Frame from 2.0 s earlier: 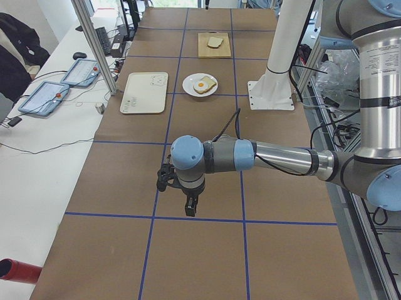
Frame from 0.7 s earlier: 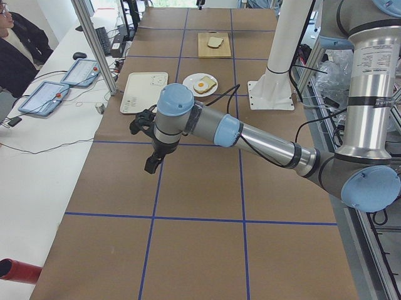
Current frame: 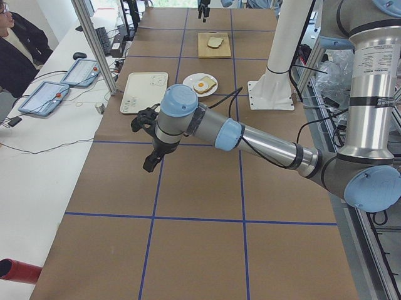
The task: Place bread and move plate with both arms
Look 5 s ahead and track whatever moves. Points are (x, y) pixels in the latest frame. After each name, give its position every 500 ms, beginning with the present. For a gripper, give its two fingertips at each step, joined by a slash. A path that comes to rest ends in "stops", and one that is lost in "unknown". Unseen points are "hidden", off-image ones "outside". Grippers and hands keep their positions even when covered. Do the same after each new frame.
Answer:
plain bread slice: (215, 43) (215, 43) (215, 43) (215, 43) (215, 43) (215, 43) (216, 42) (216, 40) (217, 38) (206, 41) (193, 44)
robot's left gripper: (151, 170)/(167, 153) (151, 171)/(167, 154) (151, 171)/(167, 154) (151, 172)/(167, 154) (151, 172)/(167, 155) (151, 172)/(167, 155) (152, 173)/(167, 155) (152, 173)/(167, 156) (152, 172)/(167, 155) (157, 174)/(172, 156) (159, 175)/(174, 157)
robot's right gripper: (206, 26)/(203, 22) (211, 33)/(211, 29) (212, 38)/(214, 35) (214, 39)/(215, 36) (214, 40)/(215, 38) (215, 41)/(215, 40) (216, 40)/(216, 40) (216, 37)/(216, 36) (213, 29)/(213, 29) (202, 29)/(202, 29) (193, 37)/(193, 37)

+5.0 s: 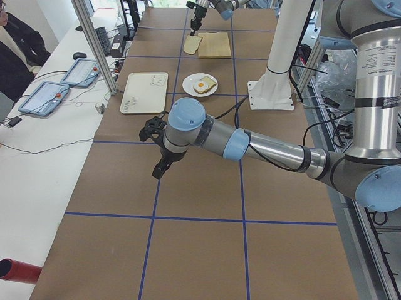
plain bread slice: (192, 44) (196, 56) (200, 68) (204, 80) stops
robot's left gripper: (159, 175)/(174, 157) (159, 176)/(174, 158) (159, 177)/(174, 159) (159, 178)/(174, 159) (159, 178)/(174, 159) (159, 177)/(174, 158) (161, 165)/(171, 144) (170, 135)/(174, 115) (185, 116)/(186, 99) (201, 105)/(200, 89) (207, 103)/(205, 91)
robot's right gripper: (192, 38)/(192, 38) (193, 53)/(194, 53) (203, 66)/(203, 66) (208, 73)/(208, 73) (207, 73)/(208, 73) (200, 68)/(206, 66) (187, 51)/(192, 46) (183, 28)/(185, 21) (195, 12)/(195, 7) (206, 7)/(205, 1) (206, 7)/(205, 1)

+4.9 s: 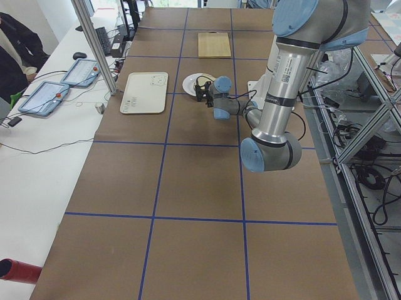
plain bread slice: (205, 81) (205, 81) (205, 81) (205, 81) (205, 81) (205, 81) (205, 79) (197, 73) (189, 68) (171, 67) (149, 72)
white round plate: (200, 85) (200, 85) (200, 85) (200, 85) (200, 85) (200, 84) (200, 82) (192, 77) (184, 72) (167, 73) (146, 77)
bread slice with fried egg: (204, 85) (204, 85) (204, 85) (204, 85) (204, 85) (204, 85) (204, 83) (197, 78) (189, 72) (171, 72) (150, 77)
robot's left gripper: (206, 103)/(205, 91) (207, 100)/(205, 92) (207, 97)/(206, 93) (207, 95)/(206, 92) (207, 96)/(207, 92) (207, 94)/(207, 91) (207, 91)/(207, 90) (208, 87)/(208, 86) (201, 79)/(201, 78) (178, 77)/(178, 77) (158, 81)/(157, 81)

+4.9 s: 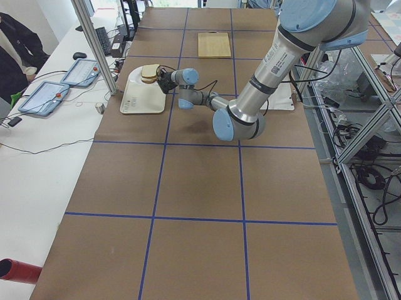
plain bread slice: (150, 71) (147, 76) (143, 81) stops
white round plate: (146, 76) (144, 81) (142, 87) stops
bread slice with fried egg: (150, 76) (147, 81) (145, 86) stops
robot's left gripper: (160, 80)/(160, 79) (152, 87)/(152, 87) (157, 88)/(155, 86) (167, 91)/(161, 78) (174, 89)/(171, 75) (172, 96)/(175, 84) (156, 117)/(166, 107) (149, 168)/(162, 153) (170, 204)/(180, 184) (179, 213)/(187, 192) (183, 217)/(191, 195)

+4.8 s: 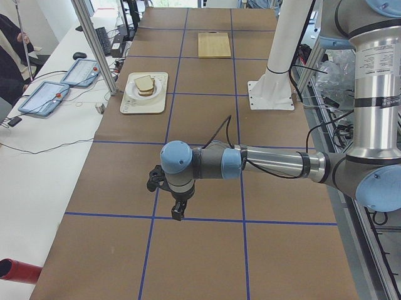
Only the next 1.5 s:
robot's left gripper: (181, 215)/(190, 193) (187, 218)/(195, 196) (190, 219)/(197, 197) (192, 221)/(199, 199)

